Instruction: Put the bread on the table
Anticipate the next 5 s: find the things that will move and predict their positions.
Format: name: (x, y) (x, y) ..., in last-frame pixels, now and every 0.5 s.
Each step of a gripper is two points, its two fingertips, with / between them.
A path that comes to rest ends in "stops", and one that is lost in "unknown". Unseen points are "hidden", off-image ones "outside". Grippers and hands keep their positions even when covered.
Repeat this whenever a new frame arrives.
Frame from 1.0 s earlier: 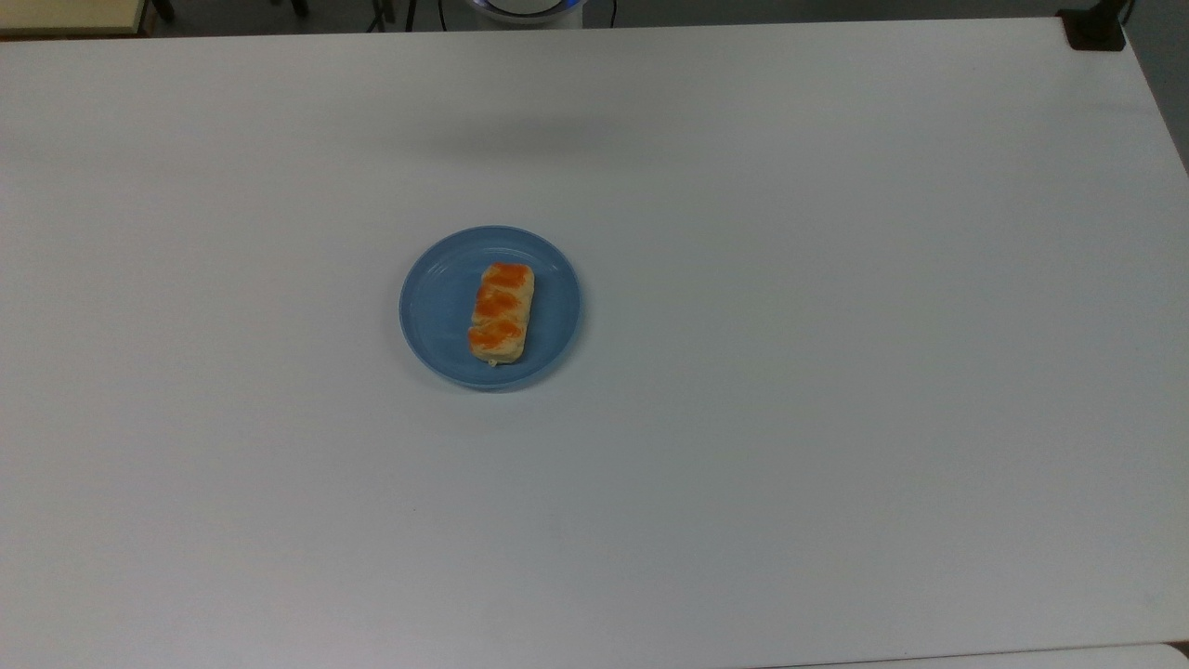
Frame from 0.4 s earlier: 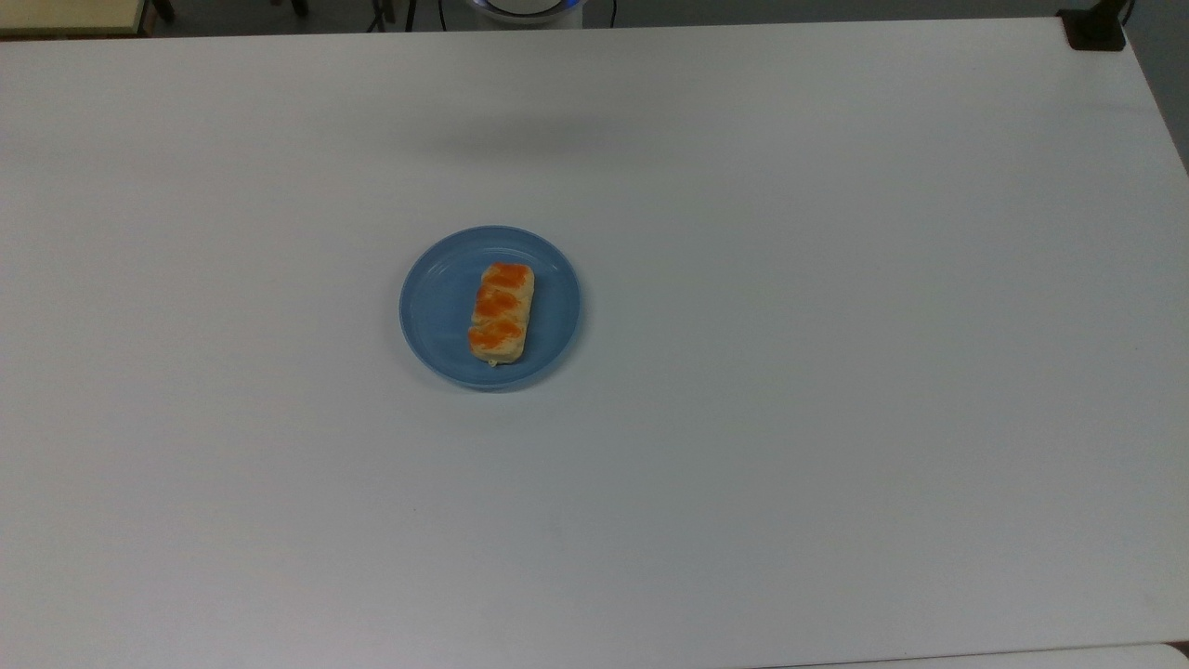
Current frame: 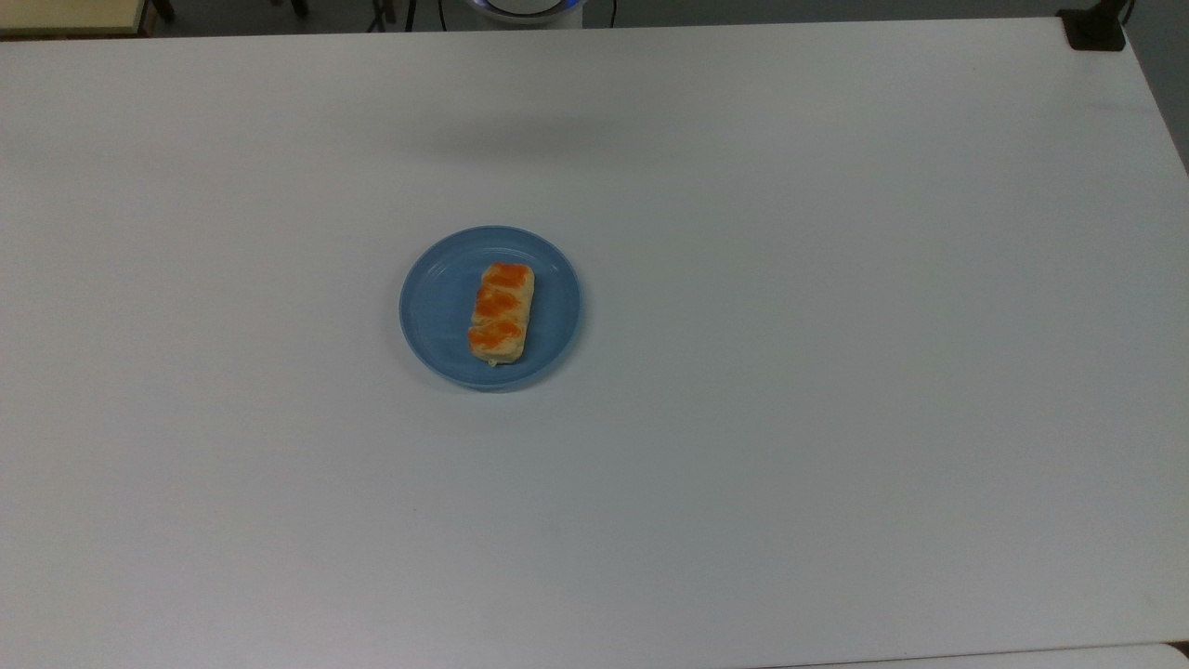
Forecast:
orange-topped bread roll: (502, 312) (502, 312) (502, 312) (502, 312) (502, 312) (502, 312) (502, 312) (502, 312) (497, 316) (454, 330) (402, 378)
black two-finger gripper: (275, 4)/(390, 22) (277, 14)/(392, 30) (281, 24)/(396, 34) (282, 26)/(399, 35) (279, 28)/(396, 35) (302, 103)/(414, 105) (386, 227)/(484, 233) (443, 291)/(531, 299) (470, 316)/(522, 324) (431, 327)/(473, 336) (381, 372)/(421, 385)

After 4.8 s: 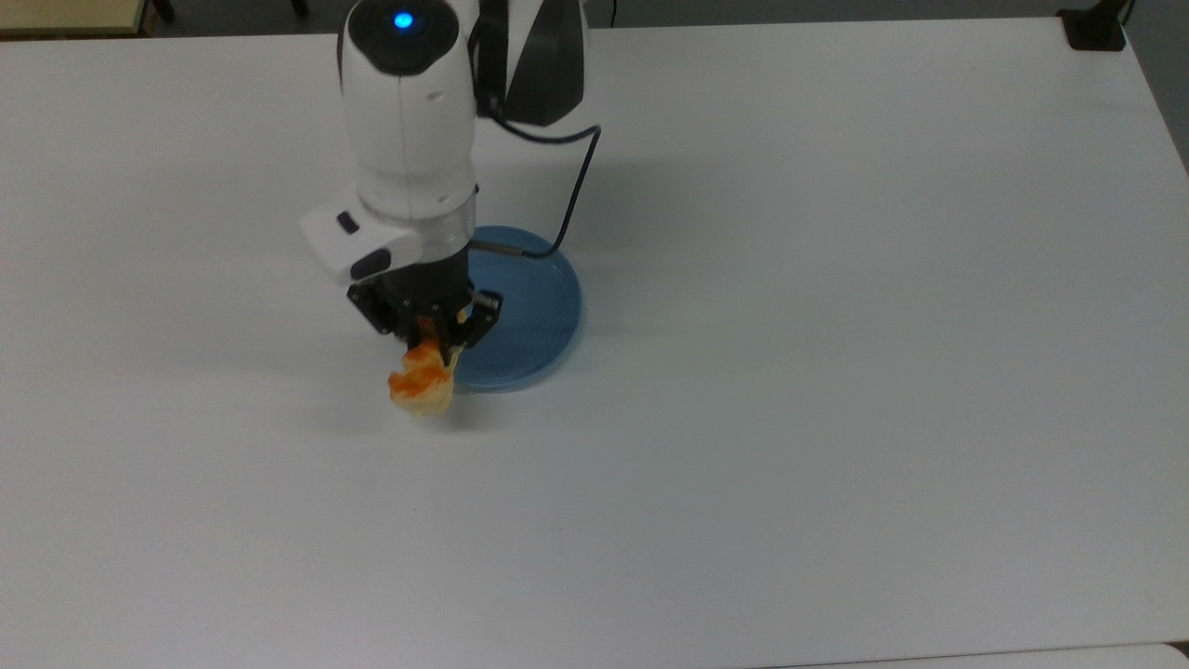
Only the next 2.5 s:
orange-topped bread roll: (429, 361) (372, 398) (345, 417) stops
black two-finger gripper: (407, 353)/(448, 366) (351, 393)/(391, 406) (306, 411)/(372, 428) (262, 332)/(354, 360) (246, 133)/(352, 166) (299, 42)/(413, 62)

